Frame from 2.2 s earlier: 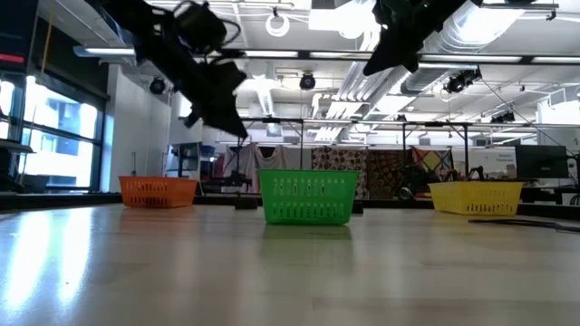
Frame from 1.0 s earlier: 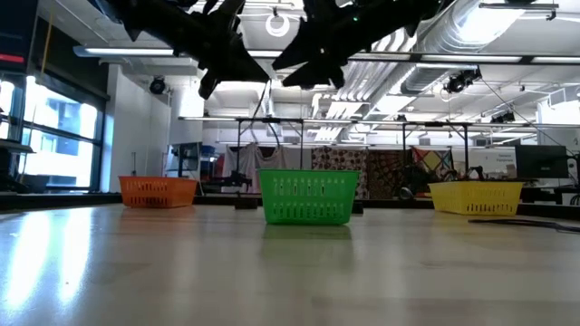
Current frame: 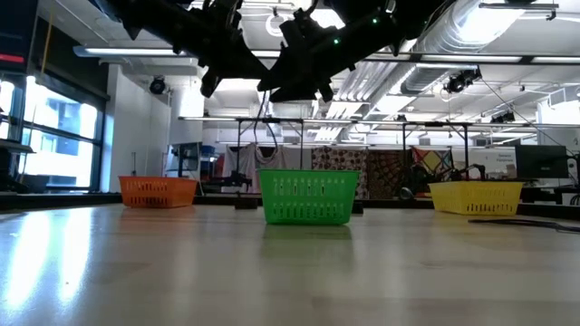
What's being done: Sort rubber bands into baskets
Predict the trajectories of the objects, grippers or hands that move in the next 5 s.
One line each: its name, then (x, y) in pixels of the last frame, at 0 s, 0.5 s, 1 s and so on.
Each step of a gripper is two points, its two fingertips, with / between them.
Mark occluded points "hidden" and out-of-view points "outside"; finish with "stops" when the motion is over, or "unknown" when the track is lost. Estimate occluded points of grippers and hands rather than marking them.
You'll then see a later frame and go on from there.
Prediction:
black rubber band: (265, 115) (274, 112) (278, 119) (326, 147) (377, 165) (437, 148) (457, 175) (468, 187) hidden hidden hidden
robot's right gripper: (258, 91)/(270, 101) (264, 96)/(264, 96) (270, 107)/(270, 107) (309, 145)/(309, 145) (372, 158)/(372, 158) (432, 126)/(432, 126) (463, 174)/(463, 174) (467, 188)/(467, 188) (462, 205)/(462, 205) (463, 207)/(466, 207) (463, 195)/(478, 193)

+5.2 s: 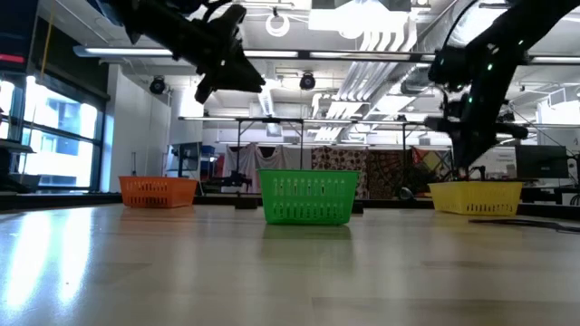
small black block: (246, 204) (246, 204) (246, 204) (246, 204) (244, 203) (244, 197) (229, 159) (190, 137) (169, 156) (173, 178) hidden
robot's left gripper: (263, 89)/(266, 85) (249, 113)/(249, 113) (240, 146)/(240, 146) (249, 174)/(251, 174) (238, 202)/(244, 203) (243, 204)/(244, 204) (245, 159)/(245, 159) (176, 131)/(176, 131) (164, 168)/(164, 168) (169, 184)/(169, 184) (172, 186)/(176, 185)
robot's right gripper: (458, 172)/(464, 172) (402, 99)/(402, 100) (384, 62)/(384, 62) stops

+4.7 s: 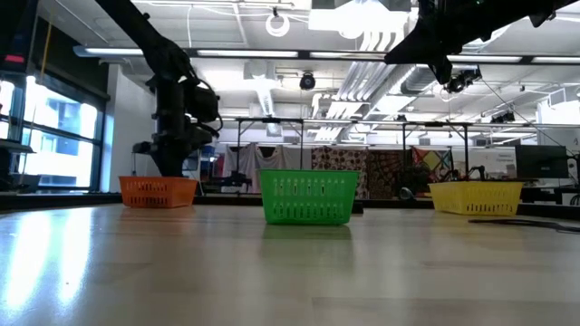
black rubber band: (529, 225) (529, 225) (529, 225) (529, 225) (529, 225) (529, 225) (529, 225) (529, 225) (515, 214) (444, 174) (345, 104)
robot's left gripper: (171, 184)/(173, 184) (170, 188)/(176, 187) (162, 185)/(170, 185) (194, 120)/(196, 118) (194, 56)/(194, 55) (247, 26)/(247, 26) (252, 24)/(252, 24) (252, 26)/(252, 26) (252, 26)/(252, 26) (251, 28)/(251, 28) (259, 47)/(259, 44)
robot's right gripper: (385, 62)/(385, 62) (385, 62)/(385, 62) (385, 63)/(385, 63) (385, 64)/(385, 64) (451, 130)/(454, 134) (482, 157)/(486, 162) (494, 195)/(496, 197) (509, 232)/(509, 229) (499, 218)/(499, 218) (407, 141)/(407, 141) (337, 48)/(337, 48)

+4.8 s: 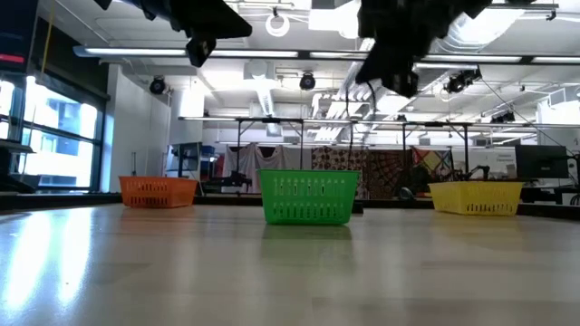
black rubber band: (361, 129) (321, 65) (334, 62) (343, 54) hidden hidden hidden hidden hidden hidden hidden
green plastic basket: (308, 197) (308, 197) (308, 197) (308, 197) (308, 197) (308, 197) (308, 197) (308, 197) (308, 197) (300, 197) (287, 197)
robot's left gripper: (252, 34)/(252, 34) (289, 56)/(292, 44) (316, 39)/(320, 24) (328, 14)/(328, 13) (327, 16)/(327, 16) (272, 104)/(272, 102) (292, 136)/(293, 131) (292, 179)/(292, 179) (290, 188)/(289, 188) (279, 207)/(278, 208) (282, 189)/(281, 189)
robot's right gripper: (361, 87)/(361, 87) (325, 20)/(325, 20) (324, 14)/(324, 14) (326, 22)/(326, 23) (326, 26)/(327, 39) (340, 48)/(341, 59) (379, 23)/(379, 34) outside/(417, 4) stops

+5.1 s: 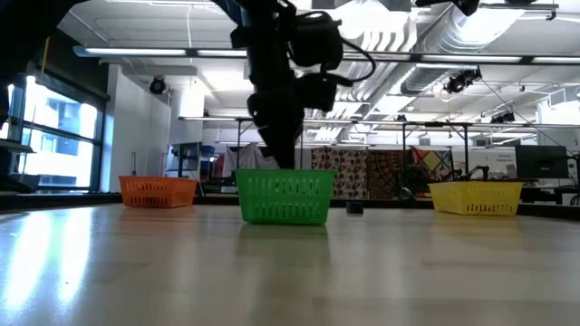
black rubber band: hidden hidden (295, 173) (297, 152) (307, 120) (298, 106) (299, 106) (289, 108) (276, 110) stops
green rubber band: hidden hidden (285, 158) (288, 131) (298, 92) (288, 79) (287, 72) (288, 75) (289, 80) (291, 98) (295, 135)
robot's left gripper: (290, 179)/(290, 179) (289, 152)/(289, 152) (285, 151)/(285, 151) (285, 125)/(285, 125) (297, 85)/(297, 85) (284, 69)/(284, 69) (286, 62)/(286, 62) (287, 62)/(287, 62) (278, 66)/(278, 66) (266, 73)/(266, 73) (265, 67)/(265, 67)
robot's right gripper: outside/(417, 5) outside/(417, 5) outside/(417, 5) outside/(415, 4) (377, 20)/(376, 31) (317, 29)/(316, 41) (299, 48)/(298, 60) (292, 58)/(292, 59) (293, 65)/(293, 65) (301, 87)/(301, 87) (302, 123)/(302, 123)

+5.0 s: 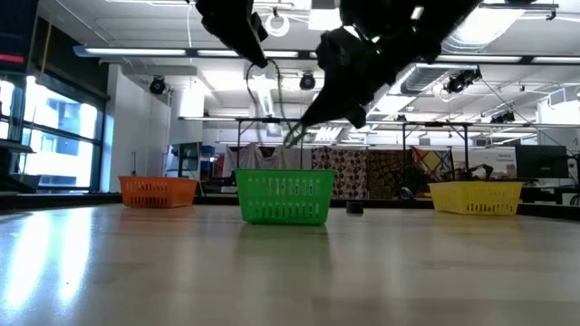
black rubber band: (273, 109) (277, 100) (261, 97) (277, 91) (300, 78) (308, 79) (355, 87) (423, 109) (482, 139) (488, 172) (485, 187)
green rubber band: (295, 135) (309, 161) hidden hidden hidden hidden hidden hidden hidden hidden hidden
robot's left gripper: (265, 67)/(265, 67) (265, 53)/(265, 53) (267, 51)/(267, 51) (278, 47)/(278, 47) (296, 30)/(296, 30) (296, 33)/(296, 31) (311, 12)/(312, 4) (322, 15)/(323, 11) (324, 20)/(324, 20) stops
robot's right gripper: (302, 123)/(302, 123) (315, 151)/(315, 151) (312, 162)/(316, 168) (310, 84)/(313, 103) (294, 30)/(295, 44) (304, 51)/(304, 51) (353, 53)/(353, 53) (430, 86)/(430, 86) (471, 118)/(471, 118) (476, 158)/(476, 158) (477, 186)/(477, 186)

